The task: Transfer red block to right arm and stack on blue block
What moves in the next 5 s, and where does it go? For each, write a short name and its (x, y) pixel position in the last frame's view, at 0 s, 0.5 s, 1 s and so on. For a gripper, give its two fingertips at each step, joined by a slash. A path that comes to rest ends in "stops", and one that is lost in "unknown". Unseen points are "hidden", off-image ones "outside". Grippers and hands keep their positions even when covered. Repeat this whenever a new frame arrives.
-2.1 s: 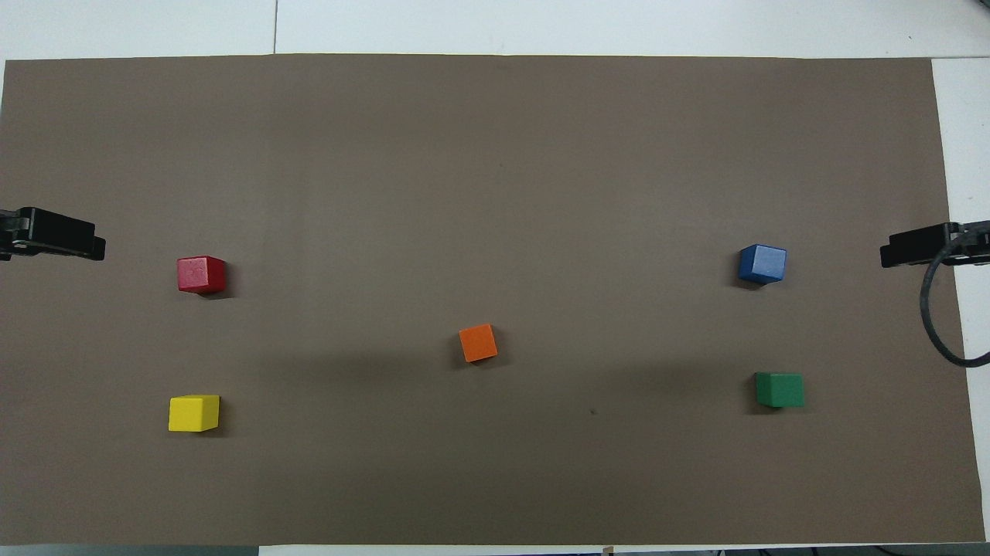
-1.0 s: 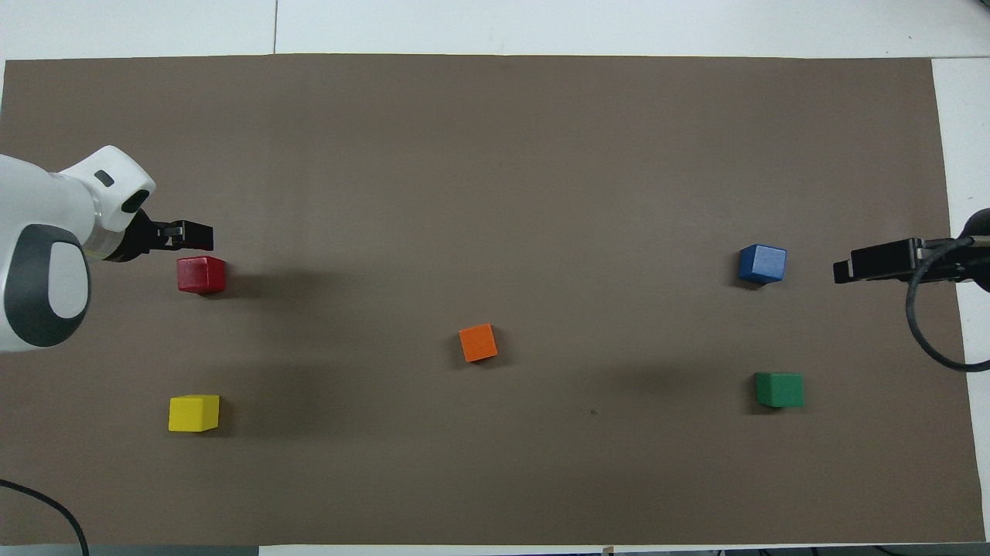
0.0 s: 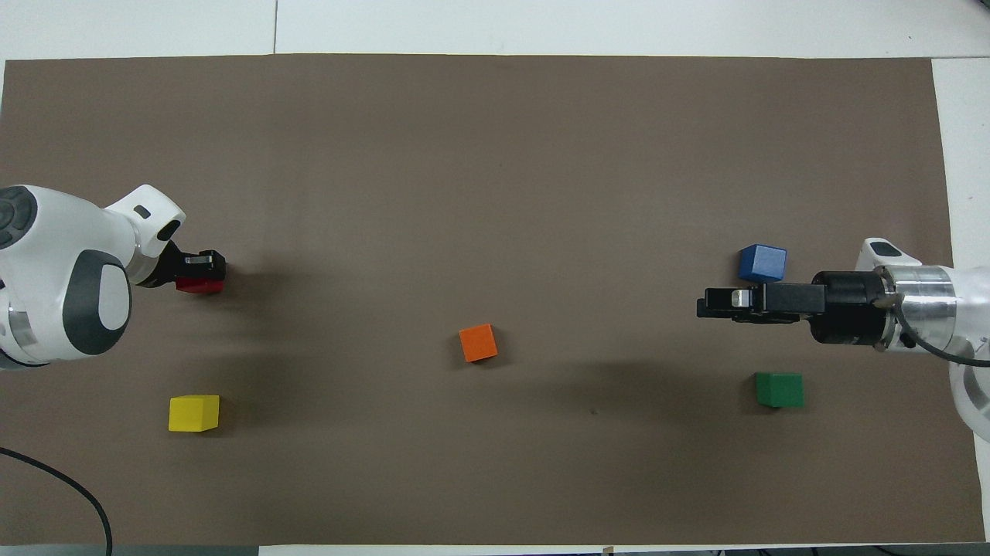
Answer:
red block: (201, 275) (242, 259) (389, 298) (463, 308) (523, 329) (543, 354) (544, 356) (542, 355) (547, 346) (555, 333) (606, 313)
robot's left gripper: (216, 271)/(185, 275) (262, 245)/(229, 263) (408, 276)/(389, 317) (467, 276)/(463, 324) (524, 307)/(530, 354) (544, 332)/(551, 379) (542, 334)/(550, 381) (539, 334)/(549, 384) (483, 296)/(502, 382) (324, 259)/(312, 338) (217, 268)/(158, 320)
robot's right gripper: (696, 308)/(704, 300) (623, 335)/(657, 326) (567, 359)/(622, 347) (552, 388)/(611, 369) (526, 376)/(583, 353) (517, 362)/(572, 340) (515, 353)/(553, 337) (515, 350)/(547, 336) (516, 342)/(548, 328) (524, 329)/(557, 314) (580, 307)/(604, 283)

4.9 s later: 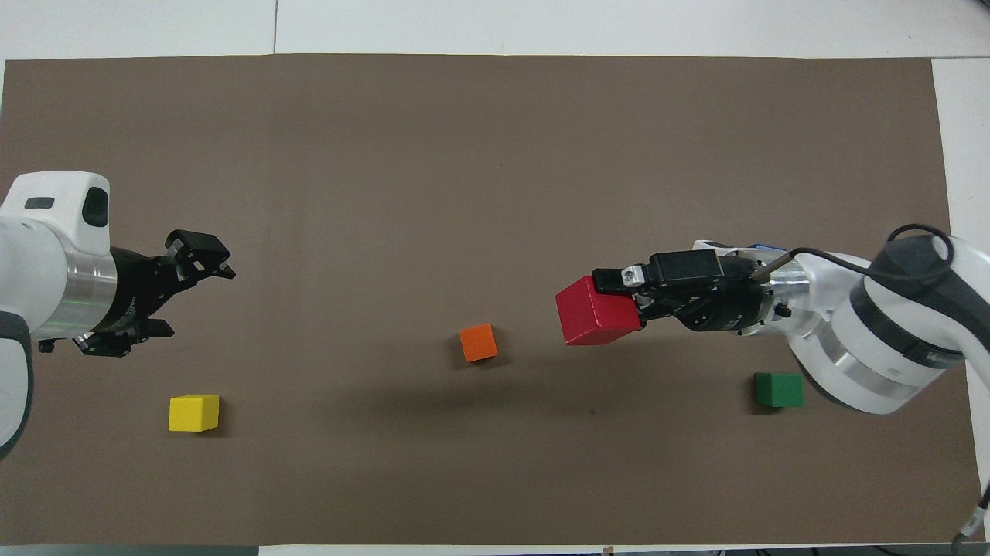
red block: (597, 310) (662, 327) (741, 336) (811, 317) (818, 297) (793, 273) (780, 263) stops
robot's left gripper: (224, 270)/(168, 325) (156, 267)/(70, 287) (137, 255)/(48, 267) (141, 269)/(53, 280) (133, 259)/(45, 271) (139, 239)/(53, 249) (143, 237)/(58, 246) (148, 238)/(63, 246) (149, 238)/(64, 247) (149, 239)/(64, 248) (142, 239)/(56, 248)
robot's right gripper: (569, 307)/(595, 284) (638, 323)/(642, 301) (736, 328)/(710, 317) (828, 307)/(783, 304) (837, 285)/(791, 284) (809, 264)/(768, 259) (804, 260)/(765, 253) (798, 257)/(760, 250) (802, 253)/(764, 245) (804, 253)/(767, 245) (818, 255)/(758, 240)

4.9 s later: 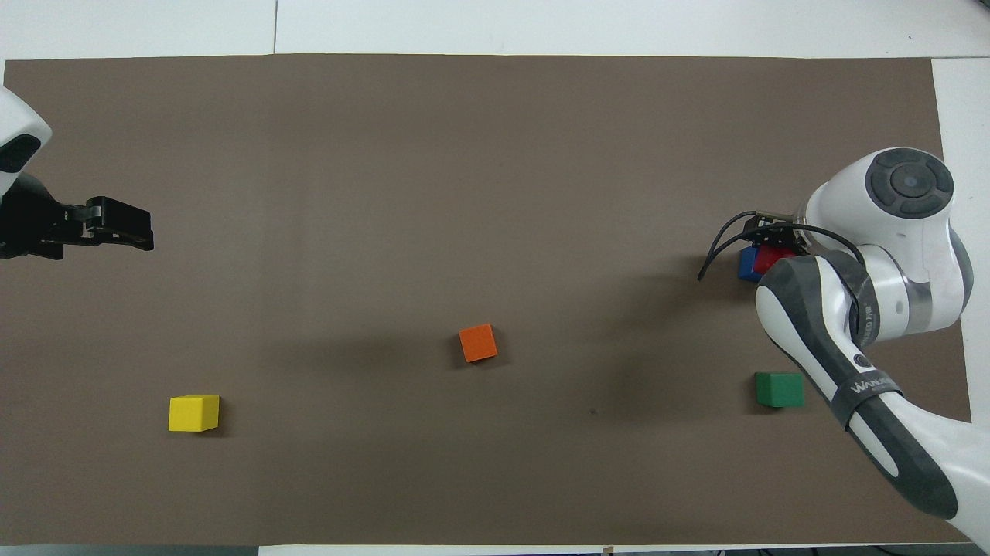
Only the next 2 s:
robot's right gripper: (814, 255)/(760, 241) (826, 248)/(765, 234) (894, 202)/(817, 203) (971, 234)/(880, 238) outside/(904, 279)

